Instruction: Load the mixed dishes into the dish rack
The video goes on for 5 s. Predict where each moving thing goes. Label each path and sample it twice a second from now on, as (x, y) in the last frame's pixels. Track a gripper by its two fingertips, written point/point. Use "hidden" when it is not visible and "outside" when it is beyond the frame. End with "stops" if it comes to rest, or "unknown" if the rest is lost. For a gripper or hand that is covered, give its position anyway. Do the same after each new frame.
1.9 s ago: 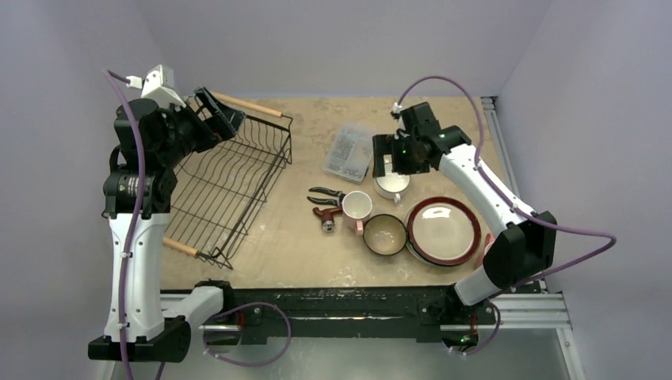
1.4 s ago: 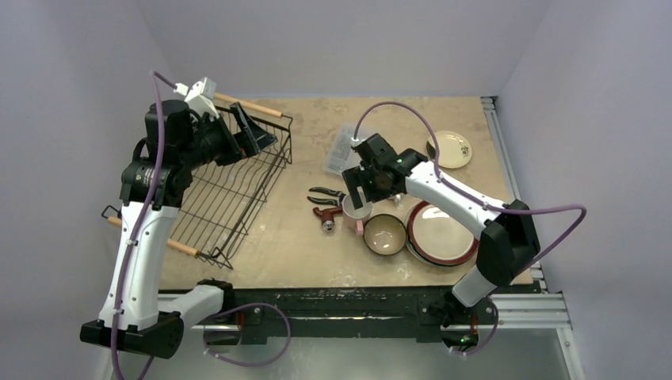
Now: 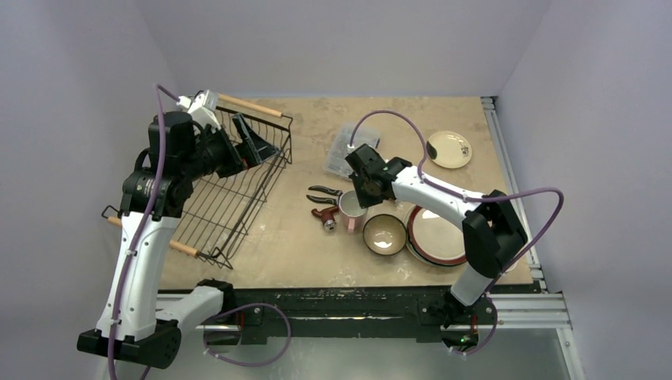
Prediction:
pink mug: (353, 208) (346, 196) (331, 171) (324, 148) (332, 131) (324, 128) (324, 118) (322, 113) (318, 112) (314, 111) (295, 115)
left gripper: (278, 151)/(268, 156) (289, 148)/(278, 154) (299, 141)/(289, 156) (298, 125)/(292, 152) (292, 112)/(288, 136) (297, 103)/(294, 118) (302, 109)/(297, 123) (308, 111)/(301, 120) (312, 110)/(304, 118) (312, 109)/(304, 117) (294, 111)/(286, 119)
right gripper: (362, 207)/(368, 205) (357, 193)/(362, 194) (341, 162)/(347, 169) (335, 136)/(341, 144) (349, 122)/(353, 129) (343, 117)/(346, 126) (345, 108)/(348, 117) (343, 103)/(347, 113) (339, 103)/(342, 112) (337, 102)/(341, 113) (333, 103)/(343, 118)

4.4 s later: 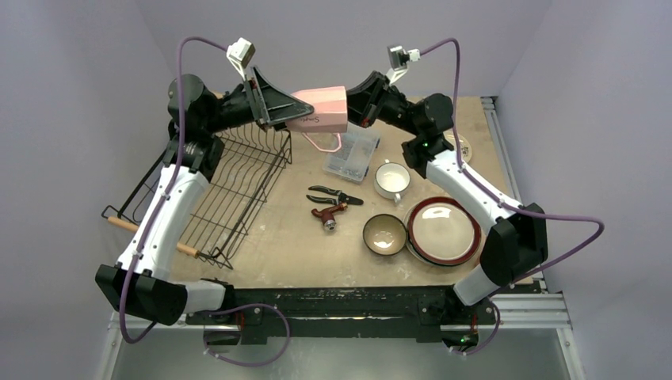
pink mug: (316, 111) (303, 111) (243, 148) (200, 211) (211, 229) (215, 239) stops
left gripper: (314, 109)/(306, 118) (300, 108)/(293, 117) (249, 140)/(239, 147) (213, 203)/(195, 212) (222, 220)/(205, 230) (224, 229)/(207, 239) (223, 231)/(206, 240) (224, 229)/(202, 240) (219, 205)/(198, 218) (222, 178)/(207, 192) (252, 186)/(241, 196)
right gripper: (338, 102)/(341, 112) (330, 103)/(338, 119) (353, 107)/(374, 121) (362, 129)/(394, 140) (369, 137)/(398, 146) (371, 143)/(399, 151) (370, 146)/(398, 155) (375, 164)/(400, 167) (370, 179)/(393, 177) (357, 206)/(378, 200) (352, 240)/(371, 233)

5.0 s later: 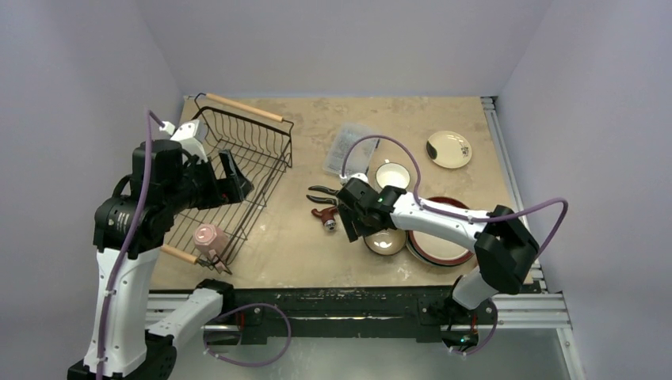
dark blue bowl with tan interior: (384, 235) (362, 209) (340, 184) (322, 165) (316, 160) (309, 156) (307, 153) (307, 151) (307, 152) (307, 152) (298, 153)
left gripper: (252, 186)/(242, 196) (269, 173)/(258, 189) (286, 161)/(274, 182) (300, 152)/(286, 176) (306, 149)/(290, 171) (311, 147)/(295, 166) (312, 146)/(295, 164) (312, 144)/(296, 161) (312, 145)/(297, 161) (312, 146)/(297, 161) (302, 146)/(288, 162)
right gripper: (352, 240)/(371, 233) (338, 221)/(352, 214) (324, 201)/(333, 196) (312, 187)/(319, 182) (307, 185)/(314, 179) (302, 183)/(309, 176) (299, 181)/(307, 173) (299, 179)/(307, 171) (298, 178)/(307, 168) (296, 177)/(308, 165) (296, 166)/(312, 166)

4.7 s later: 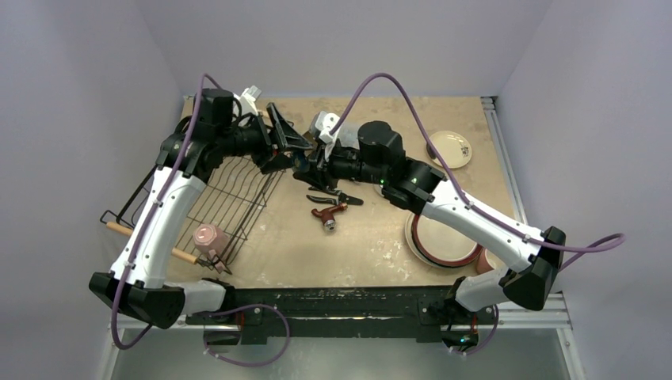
dark blue bowl with tan interior: (308, 152) (293, 153) (279, 154) (237, 169) (201, 185) (195, 206) (195, 211) (195, 213) stops
left gripper: (312, 146)/(297, 162) (297, 146)/(283, 162) (282, 147)/(269, 163) (247, 162)/(235, 172) (216, 178)/(205, 184) (211, 202)/(202, 204) (212, 211)/(203, 213) (212, 214)/(203, 216) (212, 217)/(203, 219) (218, 219)/(201, 220) (224, 211)/(203, 209)
right gripper: (295, 176)/(309, 164) (297, 160)/(314, 167) (299, 144)/(319, 170) (323, 150)/(344, 159) (340, 155)/(363, 150) (328, 160)/(351, 152) (328, 160)/(351, 153) (330, 162)/(353, 154) (337, 163)/(360, 155) stops

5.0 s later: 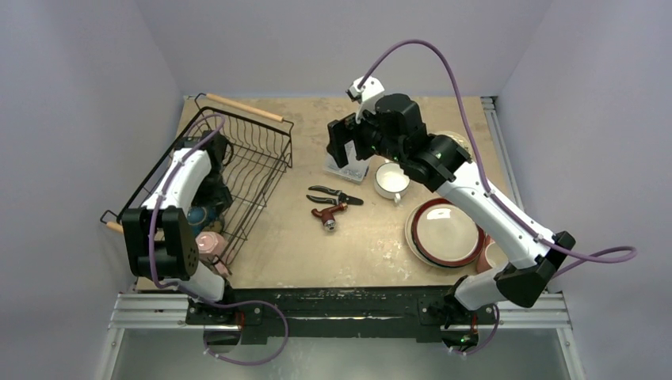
dark blue bowl with tan interior: (198, 217) (202, 219) (201, 222) (195, 228) stops
white two-handled soup cup: (392, 181) (392, 181) (392, 181) (392, 181) (392, 181) (392, 181) (392, 180) (393, 178) (394, 177) (388, 151) (359, 124)
left gripper: (225, 210)/(204, 208) (227, 201)/(206, 200) (223, 203)/(202, 201) (216, 200)/(195, 198) (225, 185)/(204, 188) (241, 184)/(226, 189) (252, 185)/(241, 193) (258, 184)/(247, 192) (264, 183)/(253, 190) (286, 177)/(269, 187) (305, 160)/(291, 172)
right gripper: (340, 167)/(363, 160) (343, 169)/(367, 162) (345, 170)/(369, 163) (345, 171)/(369, 164) (346, 166)/(370, 162) (357, 171)/(378, 168) (366, 177)/(384, 174) (371, 179)/(383, 176) (376, 181)/(382, 179) (372, 147)/(378, 149) (351, 115)/(356, 119)

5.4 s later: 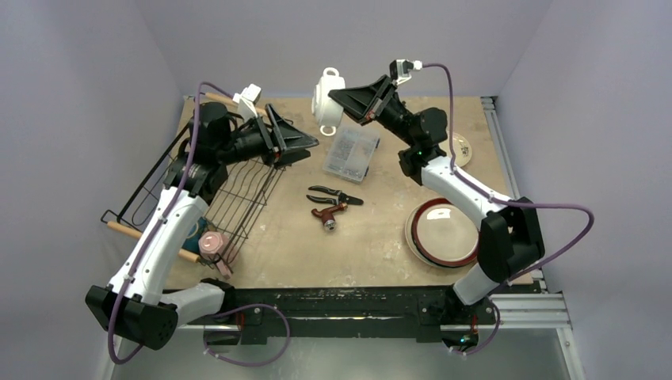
white two-handled soup cup: (329, 102) (310, 107) (308, 101) (307, 98) (303, 100) (292, 107) (249, 121) (208, 147) (194, 175) (195, 193) (193, 200)
left gripper: (318, 142)/(310, 154) (318, 134)/(311, 142) (318, 128)/(310, 136) (318, 127)/(310, 133) (313, 129)/(308, 133) (301, 135)/(297, 139) (257, 150)/(252, 154) (221, 170)/(216, 174) (213, 185)/(208, 189) (217, 191)/(212, 195) (215, 196)/(210, 199)
right gripper: (329, 93)/(333, 98) (310, 98)/(314, 103) (308, 94)/(312, 98) (309, 91)/(313, 95) (307, 90)/(316, 104) (301, 94)/(315, 115) (326, 88)/(339, 108) (346, 86)/(361, 105) (344, 93)/(364, 111) stops

